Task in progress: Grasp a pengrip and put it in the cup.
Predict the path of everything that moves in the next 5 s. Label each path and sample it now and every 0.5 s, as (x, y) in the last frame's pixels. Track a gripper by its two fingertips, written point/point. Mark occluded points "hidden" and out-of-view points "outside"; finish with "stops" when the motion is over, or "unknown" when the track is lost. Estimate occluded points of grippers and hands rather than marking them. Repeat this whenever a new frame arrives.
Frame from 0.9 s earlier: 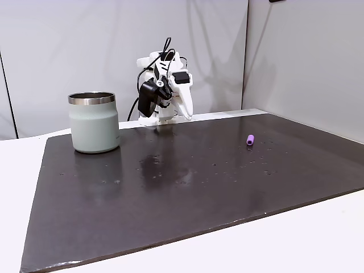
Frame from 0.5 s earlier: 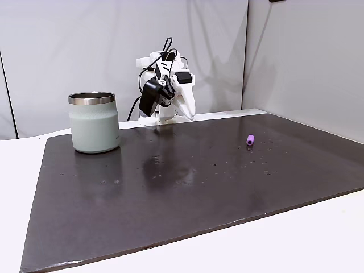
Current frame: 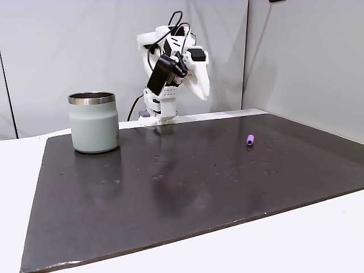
purple pen grip: (250, 140) (250, 140) (249, 140) (247, 140) (246, 135) (234, 110) (179, 65) (123, 47) (106, 63) (95, 73) hidden
white robot gripper: (207, 99)/(204, 100) (243, 109)/(232, 111) (246, 121)/(236, 121) (249, 133)/(240, 132) (251, 139)/(242, 137) (238, 113)/(230, 111) (179, 67)/(178, 66) (121, 47)/(124, 49) (103, 64)/(106, 65) (92, 75)/(94, 76) (90, 76)/(92, 79)

